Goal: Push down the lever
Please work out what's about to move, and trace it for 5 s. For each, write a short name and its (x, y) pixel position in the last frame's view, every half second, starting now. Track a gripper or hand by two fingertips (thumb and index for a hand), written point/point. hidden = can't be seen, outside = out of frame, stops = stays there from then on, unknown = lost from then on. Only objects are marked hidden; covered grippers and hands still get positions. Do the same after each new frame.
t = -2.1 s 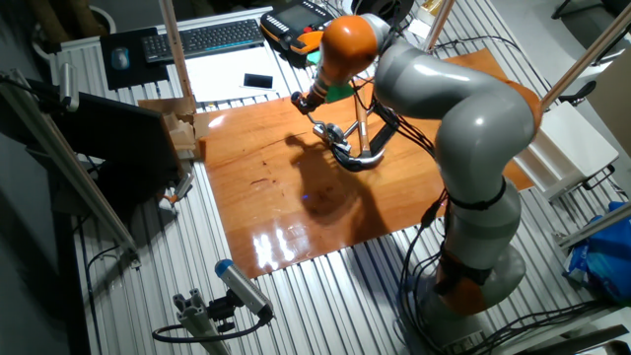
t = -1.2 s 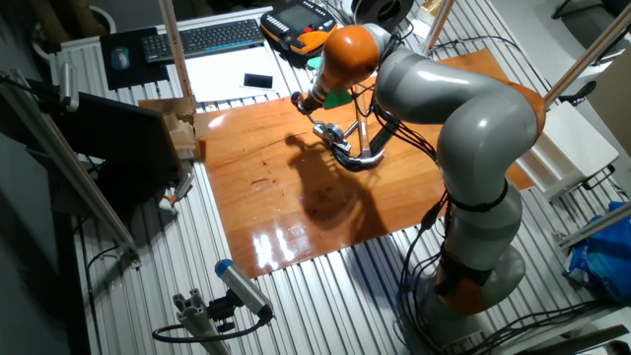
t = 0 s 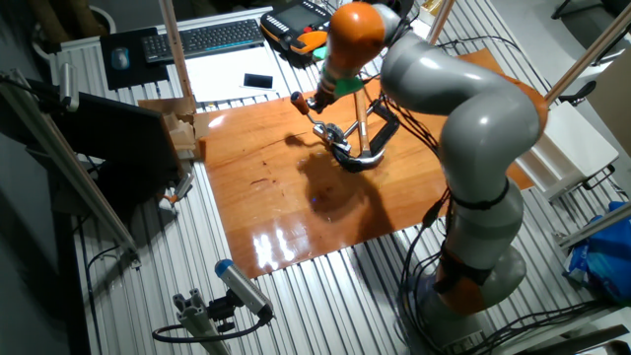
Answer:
gripper: (319, 112)/(319, 112) (324, 108)/(324, 108) (312, 108)/(312, 108) (309, 109)/(309, 109) (309, 109)/(309, 109) (309, 109)/(309, 109) (308, 109)/(308, 109) (305, 108)/(305, 108) (300, 110)/(300, 110) stops

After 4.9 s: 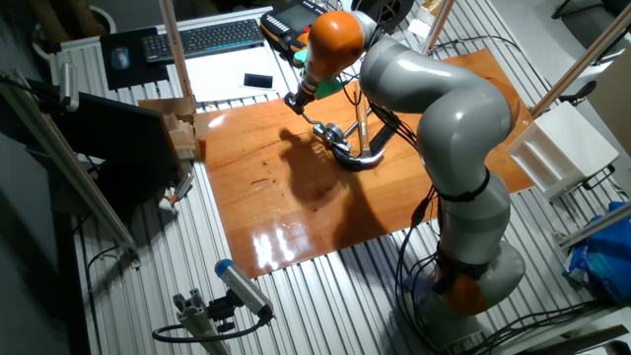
lever with red-brown handle: (300, 109) (298, 110) (297, 111) (295, 112) (294, 114) (294, 115) (293, 116) stops
gripper: (298, 108)/(298, 108) (296, 108)/(296, 108) (294, 109)/(294, 109) (292, 110)/(292, 110) (290, 112)/(290, 112) (289, 112)/(289, 112) (289, 114)/(289, 114) (288, 116)/(288, 116) stops

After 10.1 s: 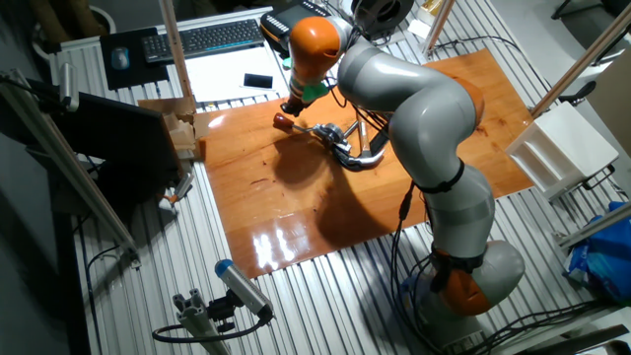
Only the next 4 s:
human hand: outside outside outside (248, 2)/(253, 7) (236, 5)/(237, 10) (224, 9)/(221, 14) stops
gripper: (294, 115)/(294, 115) (294, 113)/(294, 113) (294, 113)/(294, 113) (294, 113)/(294, 113) (303, 108)/(303, 108) (316, 106)/(316, 106) (321, 112)/(321, 112) stops

